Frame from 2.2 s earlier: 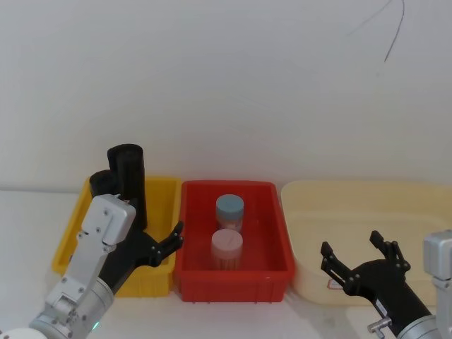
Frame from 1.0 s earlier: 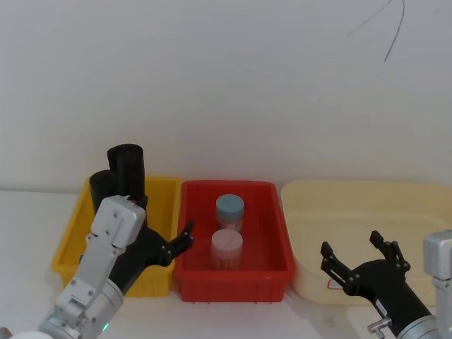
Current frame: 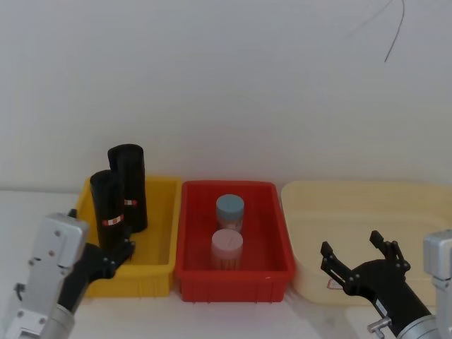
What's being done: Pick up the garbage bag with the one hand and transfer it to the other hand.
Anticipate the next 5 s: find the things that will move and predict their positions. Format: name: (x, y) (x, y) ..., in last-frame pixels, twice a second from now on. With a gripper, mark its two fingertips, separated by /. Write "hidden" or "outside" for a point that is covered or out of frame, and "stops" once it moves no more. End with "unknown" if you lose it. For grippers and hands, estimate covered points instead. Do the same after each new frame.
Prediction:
black garbage bag roll: (111, 216) (111, 216) (111, 216) (111, 216) (111, 216) (112, 216) (123, 208) (159, 186) (216, 167) (265, 164) (277, 167)
robot's left gripper: (80, 212)/(132, 230) (60, 200)/(112, 216) (66, 192)/(116, 207) (71, 189)/(119, 202) (79, 186)/(125, 198) (96, 185)/(132, 193) (112, 181)/(132, 186) (154, 155)/(171, 162) (222, 131)/(239, 141) (270, 133)/(287, 144) (280, 136)/(297, 146)
robot's right gripper: (324, 245)/(371, 233) (324, 245)/(371, 233) (324, 245)/(371, 233) (324, 245)/(371, 233) (324, 245)/(371, 233) (324, 245)/(371, 233) (324, 245)/(371, 233) (324, 245)/(371, 233) (324, 245)/(371, 233) (324, 244)/(371, 232) (315, 237)/(362, 222)

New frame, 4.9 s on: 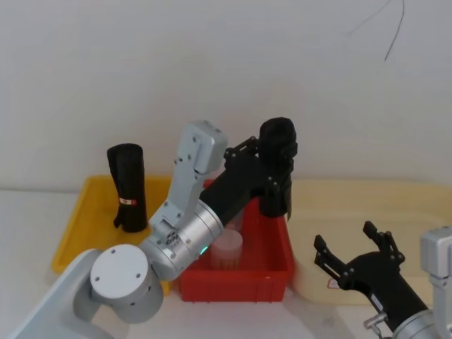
black garbage bag roll: (276, 167) (280, 168) (281, 169) (281, 169) (281, 169) (281, 169) (282, 169) (298, 177) (335, 194) (371, 211) (403, 224)
robot's left gripper: (279, 135)/(296, 146) (283, 137)/(300, 147) (284, 137)/(301, 148) (285, 137)/(301, 148) (285, 137)/(301, 148) (285, 137)/(301, 148) (285, 137)/(301, 148) (279, 133)/(309, 151) (272, 129)/(315, 157) stops
robot's right gripper: (318, 239)/(365, 224) (299, 232)/(345, 214) (274, 231)/(318, 209) (271, 212)/(314, 192) (263, 198)/(306, 179) (251, 193)/(291, 175) (257, 188)/(281, 177) (264, 185)/(288, 175) (300, 176)/(324, 169) (357, 174)/(382, 172) (383, 181)/(425, 181)

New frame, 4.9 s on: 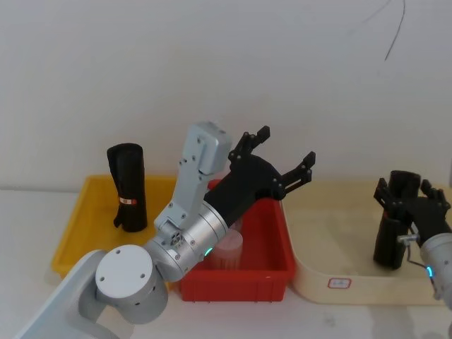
black garbage bag roll: (396, 220) (428, 242) stops
robot's left gripper: (272, 129)/(315, 157) (259, 126)/(303, 153) (218, 119)/(265, 143) (164, 113)/(214, 134) (107, 109)/(161, 127) (62, 108)/(120, 124) (48, 108)/(107, 123) (44, 108)/(104, 122) stops
robot's right gripper: (382, 181)/(421, 181) (373, 178)/(419, 176) (333, 177)/(378, 170) (272, 198)/(314, 183) (222, 229)/(261, 204) (212, 237)/(248, 210) (212, 248)/(246, 219) (210, 254)/(242, 225) (206, 244)/(239, 219) (203, 245)/(235, 220) (205, 247)/(231, 226)

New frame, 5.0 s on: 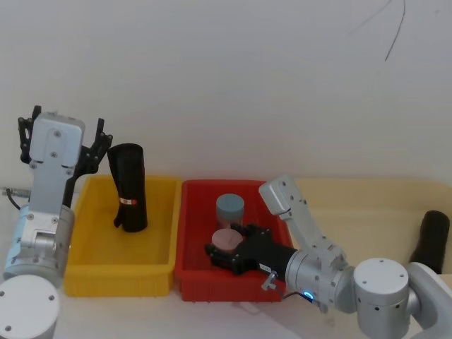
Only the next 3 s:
toothpick jar with pink lid: (227, 251) (232, 234) (259, 195) (305, 182) (326, 195) (328, 207) (328, 215)
robot's right gripper: (205, 247)/(231, 226) (212, 236)/(234, 219) (237, 175)/(262, 162) (294, 159)/(319, 150) (329, 187)/(360, 178) (346, 186)/(386, 177) (344, 164)/(387, 155)

